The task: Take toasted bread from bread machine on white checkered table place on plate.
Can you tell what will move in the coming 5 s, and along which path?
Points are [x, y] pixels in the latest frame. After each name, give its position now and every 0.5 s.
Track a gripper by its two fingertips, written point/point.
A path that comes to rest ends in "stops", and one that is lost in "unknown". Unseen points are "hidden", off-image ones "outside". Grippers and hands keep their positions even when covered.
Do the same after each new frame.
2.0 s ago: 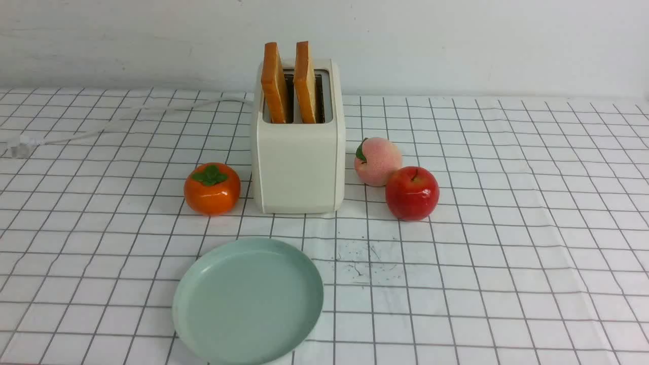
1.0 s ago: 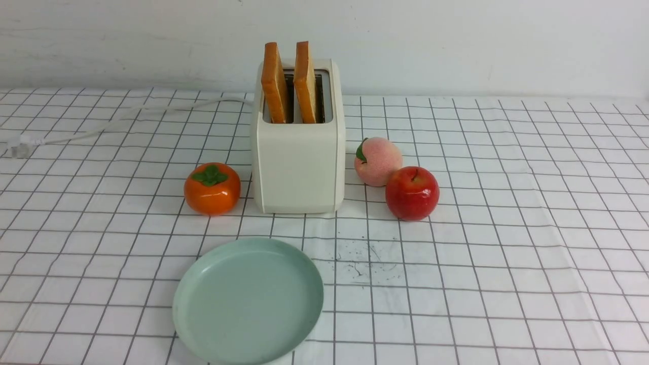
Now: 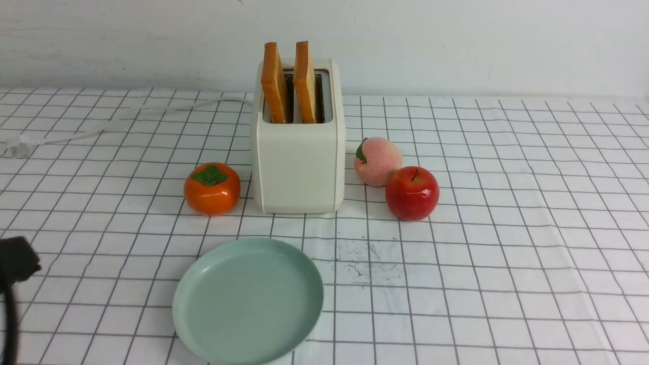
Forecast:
toasted bread slice: [274, 87] [274, 87] [274, 87] [274, 87] [268, 69] [254, 23] [192, 42] [237, 253] [248, 284] [245, 274] [258, 281]
robot's left gripper: [20, 255]/[23, 253] [186, 125]/[186, 125] [255, 38]/[265, 36] [261, 64]/[288, 63] [270, 70]/[283, 69] [255, 0]/outside outside [232, 254]/[241, 254] [219, 226]/[225, 224] [242, 241]/[248, 239] [252, 246]/[258, 245]

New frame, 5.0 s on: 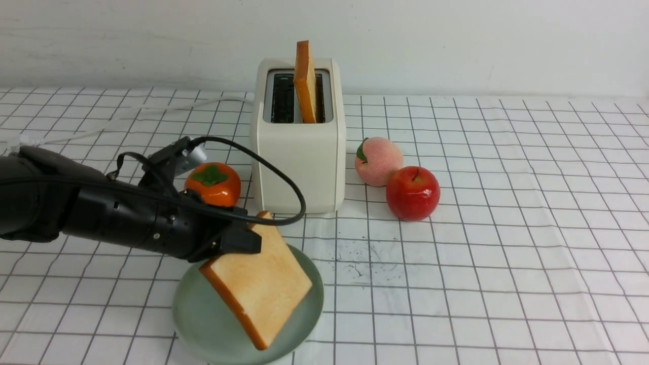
toasted bread slice: [258, 281] [253, 288] [245, 300] stops
toasted bread slice: [305, 86] [305, 86] [305, 86] [305, 86] [305, 86] [305, 86] [305, 86] [305, 86] [306, 87] [307, 87] [316, 73]
robot's left gripper: [252, 246]/[258, 245] [242, 260]/[258, 258] [204, 220]/[236, 228] [161, 96]/[161, 96] outside outside outside stops
robot's right gripper: outside outside outside outside outside outside outside [527, 221]/[528, 221] [305, 69]/[313, 67] [276, 69]/[314, 56] [297, 76]/[308, 73]

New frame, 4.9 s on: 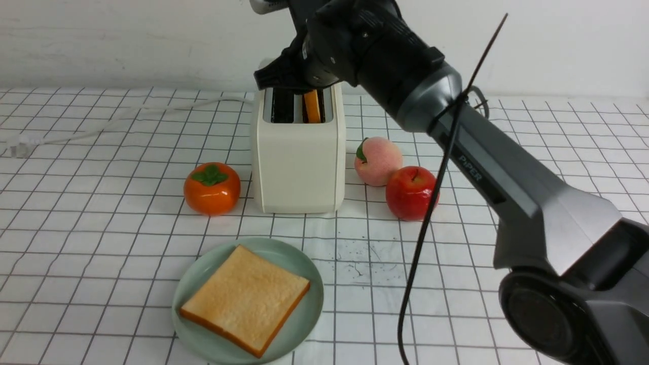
toasted bread slice: [310, 84] [338, 28] [426, 57] [327, 255] [227, 246] [220, 294] [226, 288] [233, 290] [241, 293] stops
robot's left gripper: outside outside outside outside outside outside outside outside outside outside [11, 276]/[11, 276]
robot's right gripper: [297, 76]/[313, 71] [308, 22]/[319, 20] outside [344, 208]/[353, 206] [252, 214]/[258, 215] [245, 259]/[251, 259] [249, 254]/[255, 254] [255, 251]/[261, 250] [262, 246]/[288, 241] [318, 190]/[340, 177] [579, 249]/[580, 248]

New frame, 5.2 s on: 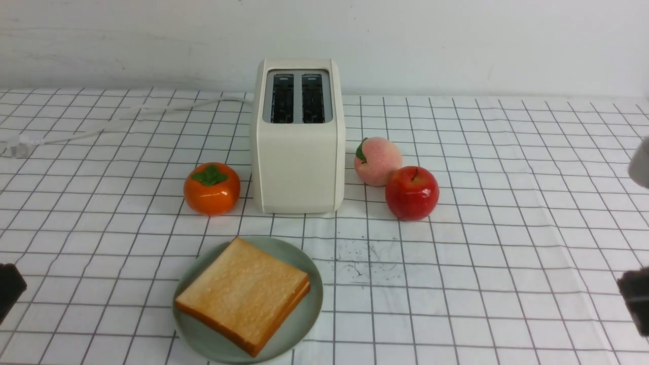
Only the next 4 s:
robot's left gripper: [11, 276]/[11, 276] [12, 276]/[12, 276] [11, 276]/[12, 276] [11, 276]/[12, 276] [10, 276]/[13, 276] [13, 290]/[13, 290] outside stops
robot's right gripper: [625, 291]/[627, 290] outside outside outside stops

